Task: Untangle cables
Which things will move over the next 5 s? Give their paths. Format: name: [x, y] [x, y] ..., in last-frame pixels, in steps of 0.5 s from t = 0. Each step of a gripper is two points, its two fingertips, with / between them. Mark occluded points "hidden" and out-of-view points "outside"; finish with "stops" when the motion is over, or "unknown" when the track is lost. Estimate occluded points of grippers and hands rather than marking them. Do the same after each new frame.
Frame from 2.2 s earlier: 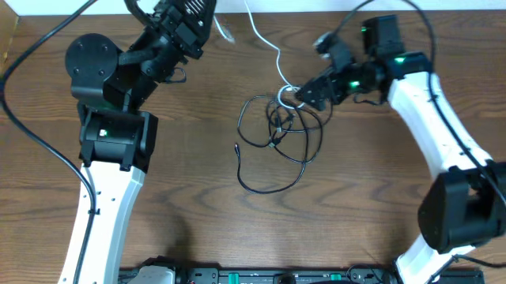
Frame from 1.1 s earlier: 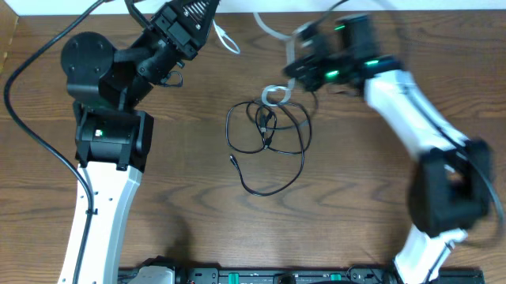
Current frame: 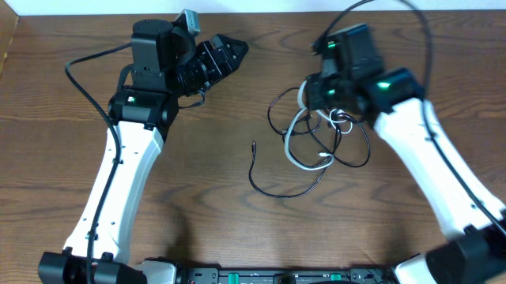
white cable: [308, 130] [302, 134] [297, 137] [297, 137] [297, 138] [295, 138] [289, 137] [289, 137] [285, 136] [296, 112] [334, 75]
thick black cable: [311, 155] [313, 155] [315, 155] [315, 155] [315, 155] [311, 152] [304, 147] stops
thin black cable: [300, 125] [301, 126] [301, 126] [301, 126] [301, 126] [297, 125] [288, 124] [288, 124] [287, 123] [285, 122] [283, 121]
robot's left gripper: [227, 60]/[247, 46] [229, 65]/[249, 52] [254, 78]/[276, 68] [254, 79]/[276, 69] [254, 78]/[276, 68] [251, 75]/[273, 65] [254, 72]/[276, 65] stops
robot's right gripper: [306, 92]/[306, 92] [291, 116]/[315, 110] [340, 114]/[357, 115] [341, 126]/[352, 127] [345, 131]/[352, 131] [333, 124]/[333, 124] [333, 73]/[335, 73] [324, 97]/[344, 93] [305, 115]/[305, 115] [300, 54]/[300, 54] outside

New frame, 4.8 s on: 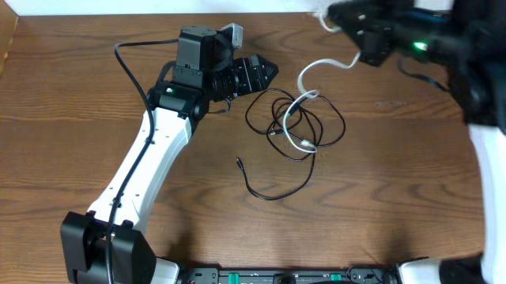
white cable: [310, 85] [361, 64] [393, 56] [452, 38] [480, 60] [481, 64] [477, 61] [474, 57] stops
robot's left gripper: [254, 75]/[277, 69] [250, 75]/[279, 67] [247, 77]/[277, 68] [247, 77]/[277, 68] [247, 77]/[277, 68] [247, 77]/[277, 68] [247, 77]/[277, 68] [247, 78]/[277, 69] [246, 88]/[272, 81] [259, 118]/[280, 124] [271, 132]/[279, 135]
robot's right gripper: [333, 11]/[333, 11] outside outside outside outside [469, 40]/outside [471, 1]/outside [399, 31]/[432, 37] [374, 40]/[406, 44] [377, 46]/[411, 51] [377, 47]/[412, 52]

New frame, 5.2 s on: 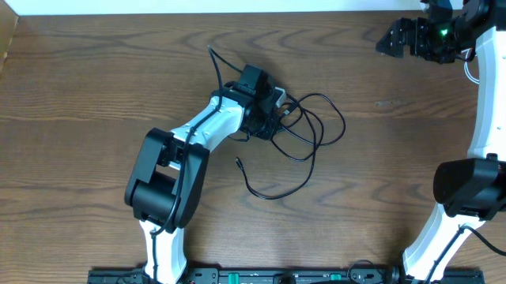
thin black cable: [288, 123] [282, 85] [265, 81] [251, 95] [246, 96] [241, 96] [234, 109] [230, 115] [232, 105] [233, 96] [291, 85]
robot's left gripper: [275, 130]/[276, 131] [283, 60]/[285, 61] [244, 27]/[245, 28] [238, 24]/[239, 24] [240, 8]/[241, 8] outside outside outside outside [202, 31]/[215, 3] [215, 62]/[236, 34]
robot's right gripper: [377, 47]/[412, 52] [363, 51]/[398, 54] [339, 56]/[360, 46] [302, 70]/[306, 41] [281, 81]/[280, 50] [249, 95]/[246, 82] [231, 109]/[222, 88] [222, 120]/[210, 99] [206, 109]/[206, 109] [222, 82]/[222, 82] [285, 66]/[285, 66]

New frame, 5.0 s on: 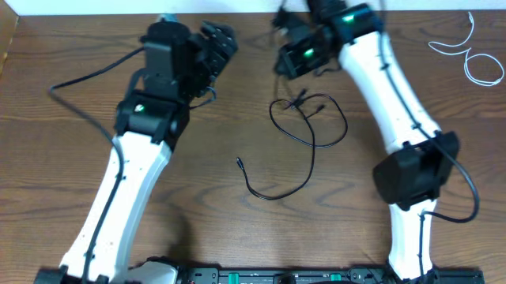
thick black cable: [300, 145] [300, 145] [300, 145] [300, 145] [300, 145] [300, 145] [300, 145] [300, 145] [300, 145] [308, 164] [374, 131]
thin black cable: [291, 85] [449, 79] [496, 124] [488, 133] [490, 137] stops
robot's left gripper: [215, 62]/[236, 34] [251, 79]/[279, 62] [256, 81]/[285, 66] [256, 81]/[285, 66] [255, 80]/[285, 70] [231, 68]/[259, 55] [210, 75]/[234, 58] [209, 85]/[233, 68] [206, 88]/[231, 71] [198, 91]/[225, 73] [194, 92]/[225, 72]
robot's right gripper: [285, 66]/[285, 66] [447, 32]/[447, 32] outside [498, 88]/outside [443, 54]/[461, 67] [354, 73]/[376, 68] [310, 119]/[328, 111] [299, 148]/[315, 139] [305, 152]/[317, 144] [312, 154]/[312, 154] [339, 113]/[339, 113]

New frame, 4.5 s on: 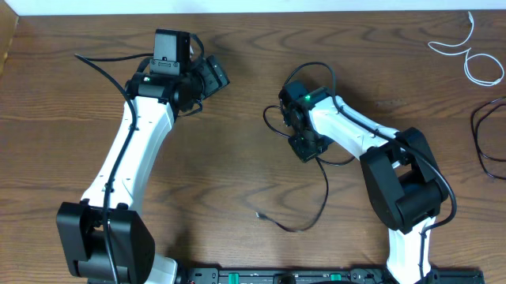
thick black cable: [308, 164] [374, 131] [439, 97] [465, 88] [460, 109] [459, 115] stops
robot's right gripper: [312, 154]/[312, 154] [339, 113]/[339, 113] [482, 46]/[482, 46] outside outside [453, 77]/[487, 98] [381, 84]/[425, 83] [381, 94]/[428, 89] [383, 85]/[432, 80] [386, 102]/[438, 90] [379, 146]/[429, 135]

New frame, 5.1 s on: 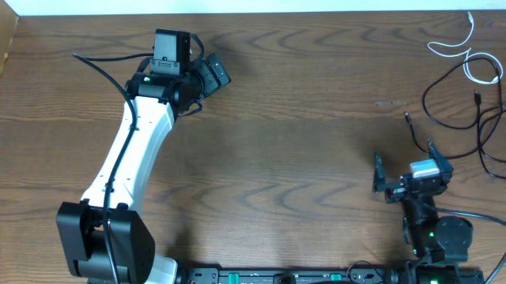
robot's left gripper: [194, 92]/[225, 72] [194, 92]/[225, 72] [194, 92]/[225, 72] [194, 92]/[225, 72] [184, 98]/[217, 77] [135, 117]/[177, 107] [131, 151]/[173, 146] [140, 162]/[181, 159] stops
robot's right gripper: [376, 151]/[424, 141] [367, 163]/[411, 154] stops

